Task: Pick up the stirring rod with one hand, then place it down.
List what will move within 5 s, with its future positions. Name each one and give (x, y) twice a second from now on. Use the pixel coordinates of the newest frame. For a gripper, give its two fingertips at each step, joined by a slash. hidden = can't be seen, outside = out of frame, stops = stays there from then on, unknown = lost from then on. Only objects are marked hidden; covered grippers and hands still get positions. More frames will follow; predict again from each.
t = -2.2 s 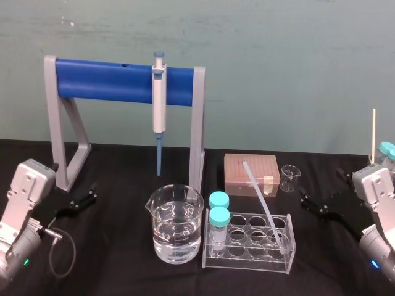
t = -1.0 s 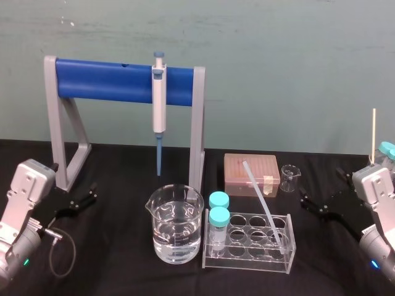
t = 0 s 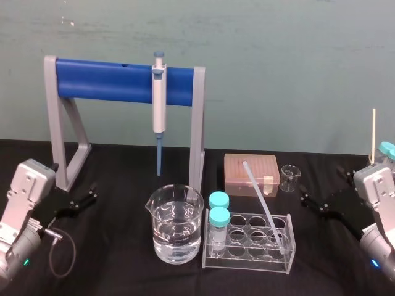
robot's right gripper: (301, 186)/(336, 169) (283, 176)/(317, 153) (251, 179)/(283, 149) (243, 178)/(272, 151) (238, 177)/(264, 153) (234, 181)/(258, 158) (233, 185)/(257, 161) (233, 184)/(256, 162) (238, 179)/(251, 166) (245, 175)/(248, 172) (246, 175)/(248, 172)

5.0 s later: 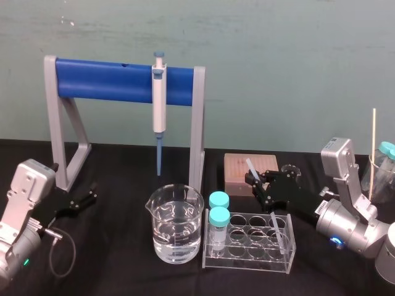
translucent white stirring rod: (267, 206) (270, 186) (283, 172) (296, 158) (303, 162) stops
robot's right gripper: (246, 175)/(248, 172) (252, 154)/(254, 152) (263, 122)/(265, 120) (284, 121)/(287, 118) (294, 130)/(298, 128) stops

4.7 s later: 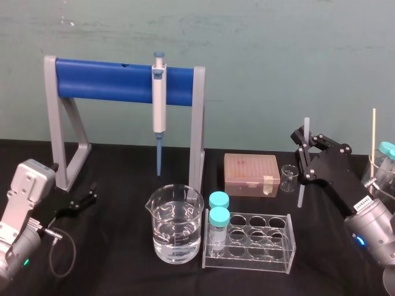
translucent white stirring rod: (304, 163) (304, 163) (297, 167) (291, 171) (283, 177) (278, 183) (277, 188) (275, 192) (273, 196) (273, 199) (271, 200)
robot's right gripper: (295, 130)/(299, 128) (295, 130)/(299, 128) (295, 130)/(299, 128) (282, 137)/(285, 135) (271, 146)/(274, 144) (267, 152)/(270, 150) (266, 157)/(268, 155) (263, 162)/(266, 160) (260, 166)/(263, 164) (258, 170)/(260, 168) (258, 170)/(260, 167)

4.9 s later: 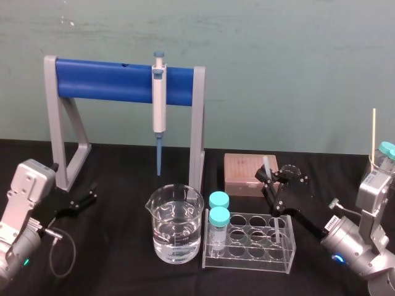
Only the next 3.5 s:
translucent white stirring rod: (272, 200) (268, 201) (266, 203) (265, 205) stops
robot's right gripper: (258, 170)/(260, 168) (254, 171)/(262, 164) (246, 176)/(267, 158) (244, 179)/(270, 155) (244, 174)/(272, 148) (272, 146)/(309, 124) (291, 156)/(324, 148) (287, 162)/(318, 155)

